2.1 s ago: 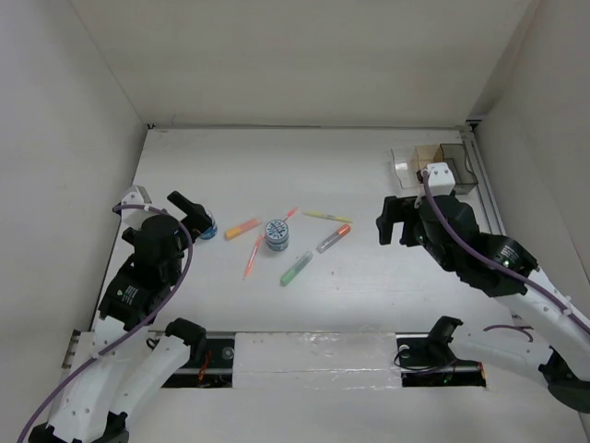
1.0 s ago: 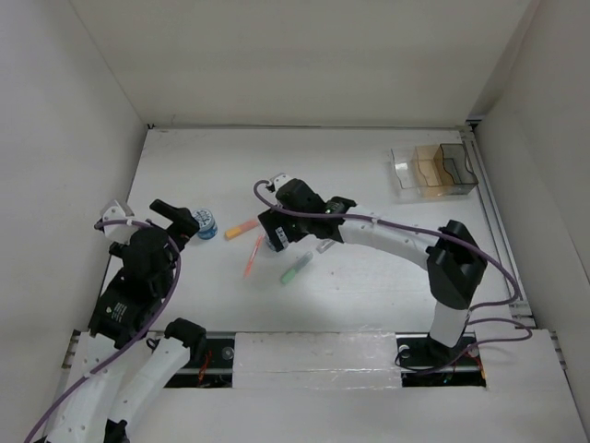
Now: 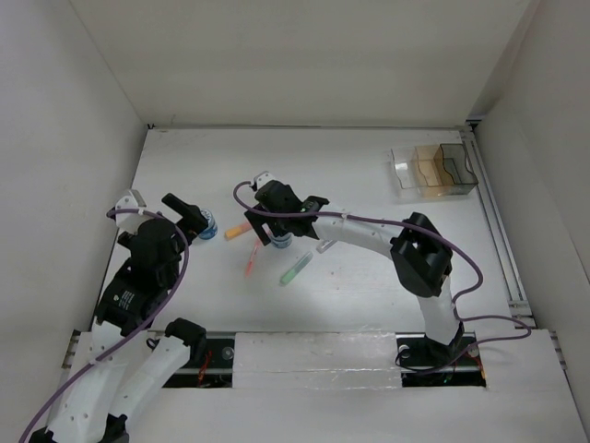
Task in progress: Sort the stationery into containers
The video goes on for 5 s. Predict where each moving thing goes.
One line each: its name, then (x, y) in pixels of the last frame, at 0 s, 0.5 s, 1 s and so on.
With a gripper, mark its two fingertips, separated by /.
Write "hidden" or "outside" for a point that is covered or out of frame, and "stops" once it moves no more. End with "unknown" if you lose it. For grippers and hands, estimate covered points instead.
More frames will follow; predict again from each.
blue patterned jar: (281, 234) (281, 233) (282, 233) (285, 231) (314, 209) (389, 143) (432, 120) (424, 143) (420, 132) (405, 141) (408, 154)
robot's left gripper: (167, 228)/(195, 206) (168, 228)/(197, 206) (168, 228)/(197, 206) (169, 228)/(198, 206) (169, 228)/(198, 206) (167, 228)/(196, 206) (172, 226)/(201, 206) (175, 223)/(205, 205) (176, 223)/(206, 205) stops
robot's right gripper: (264, 232)/(289, 215) (266, 234)/(290, 218) (271, 232)/(290, 220) (272, 232)/(290, 220) (291, 216)/(311, 206) (386, 134)/(409, 135) (426, 106)/(449, 111) (421, 136)/(441, 142) (412, 119)/(433, 125) (400, 130)/(420, 134) (407, 147)/(427, 152)

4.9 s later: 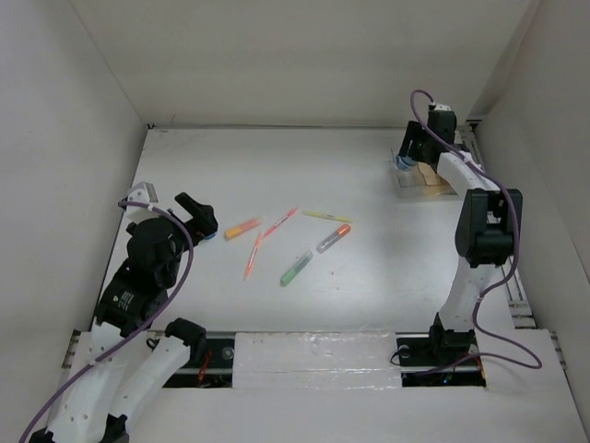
robot's left gripper: (179, 222)/(210, 206) (179, 222)/(210, 206) (180, 222)/(211, 206) (180, 222)/(211, 206) (182, 221)/(213, 205) (182, 221)/(213, 205) (183, 221)/(214, 205) (160, 234)/(187, 209) (128, 255)/(145, 223) (140, 243)/(161, 213) (143, 239)/(166, 211)
robot's right gripper: (403, 148)/(423, 153) (408, 141)/(428, 146) (404, 141)/(424, 145) (401, 144)/(420, 148) (400, 147)/(420, 150) (398, 148)/(417, 151) (392, 146)/(419, 150) (335, 133)/(365, 129) (217, 215)/(239, 196) (200, 221)/(219, 202) (195, 231)/(213, 212)

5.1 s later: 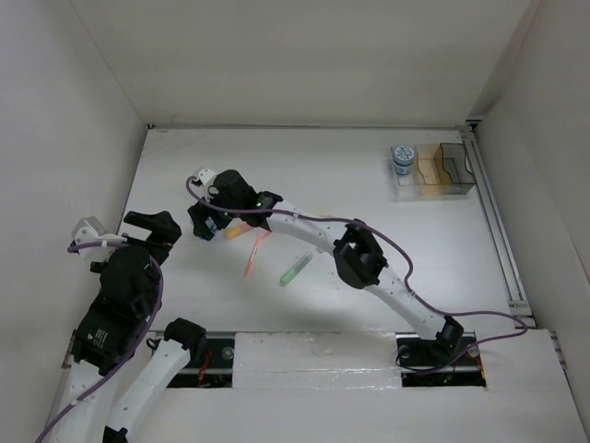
blue patterned jar: (204, 223) (204, 223) (204, 223) (204, 224) (208, 226) (229, 212) (333, 162) (395, 160) (413, 167) (410, 170) (408, 174)
robot's left gripper: (143, 239)/(166, 211) (147, 236)/(171, 209) (149, 235)/(174, 209) (152, 234)/(177, 210) (152, 233)/(177, 209) (151, 233)/(177, 209) (152, 233)/(177, 209) (154, 232)/(181, 209) stops
robot's right gripper: (194, 233)/(212, 213) (195, 234)/(213, 215) (190, 232)/(209, 212) (191, 228)/(206, 213) (195, 229)/(210, 214) (215, 213)/(232, 199) (329, 151)/(351, 147) (392, 147)/(414, 152) (407, 155)/(428, 162) (403, 160)/(425, 166) (402, 161)/(423, 166)

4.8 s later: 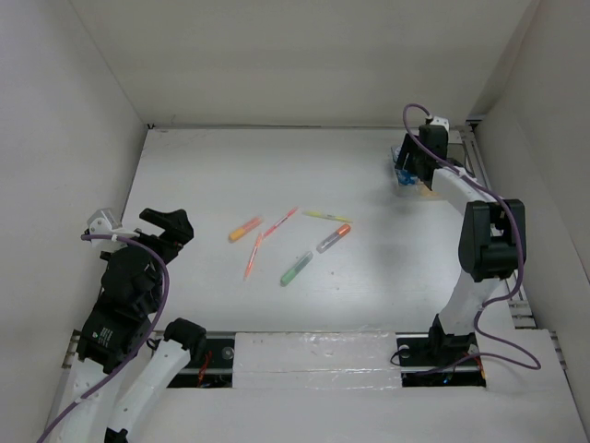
grey highlighter with orange cap: (334, 238) (334, 238) (334, 238) (334, 238) (334, 238) (334, 238) hidden (337, 240) (352, 224) (440, 168) (454, 159)
robot's right gripper: (402, 160)/(424, 165) (395, 159)/(423, 166) (378, 143)/(409, 147) (345, 182)/(376, 176) (315, 211)/(345, 220) (319, 220)/(345, 231) (333, 232)/(350, 240) (338, 235)/(345, 238) (351, 214)/(358, 218) (449, 161)/(455, 166) (472, 147)/(477, 152)

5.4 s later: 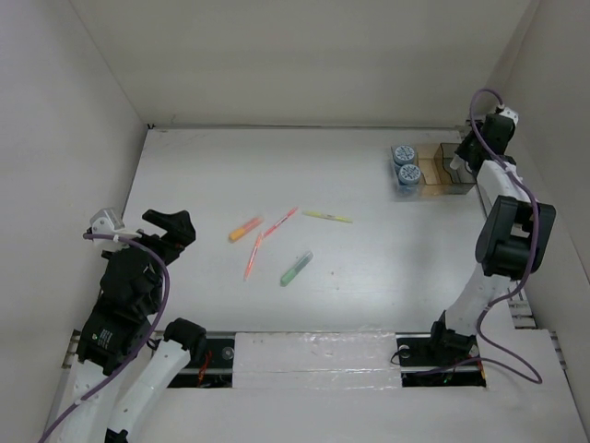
grey highlighter with orange cap: (463, 154) (461, 155) (466, 155) (463, 157) (458, 161) (452, 165) (452, 169) hidden (452, 169) stops
robot's left gripper: (158, 231)/(185, 210) (160, 228)/(188, 208) (162, 228)/(190, 208) (162, 228)/(191, 209) (162, 227)/(191, 208) (162, 228)/(190, 209) (162, 228)/(190, 209) (160, 228)/(188, 208) (147, 238)/(171, 214) (143, 241)/(165, 216) (144, 241)/(166, 216)
robot's right gripper: (463, 146)/(469, 149) (460, 146)/(467, 149) (465, 148)/(472, 151) (462, 150)/(469, 153) (460, 154)/(467, 157) (454, 157)/(468, 163) (432, 135)/(448, 140) (346, 165)/(366, 166) (254, 198)/(274, 198) (242, 218)/(260, 221) (240, 221)/(257, 225)

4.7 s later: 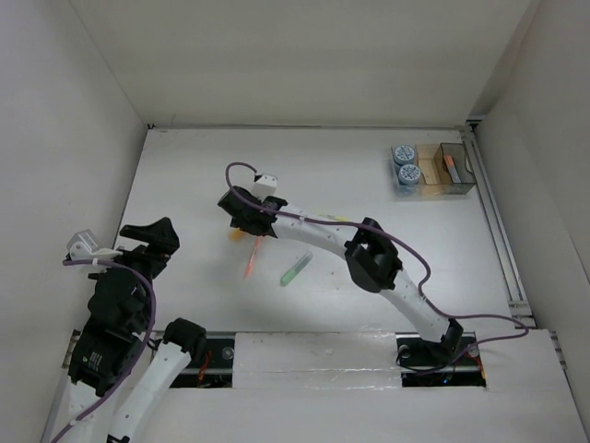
orange highlighter: (245, 229) (245, 228) (253, 223) (262, 219) (268, 213) (336, 179) (416, 165) (449, 160) (463, 153) stops
robot's right gripper: (241, 218)/(258, 222) (240, 221)/(256, 225) (250, 218)/(256, 220) (257, 216)/(263, 216) (260, 213)/(266, 212) (304, 178)/(311, 178) (415, 160)/(421, 162) (442, 156)/(448, 158) (463, 147)/(469, 149) (465, 150)/(471, 152) (463, 154)/(469, 155)

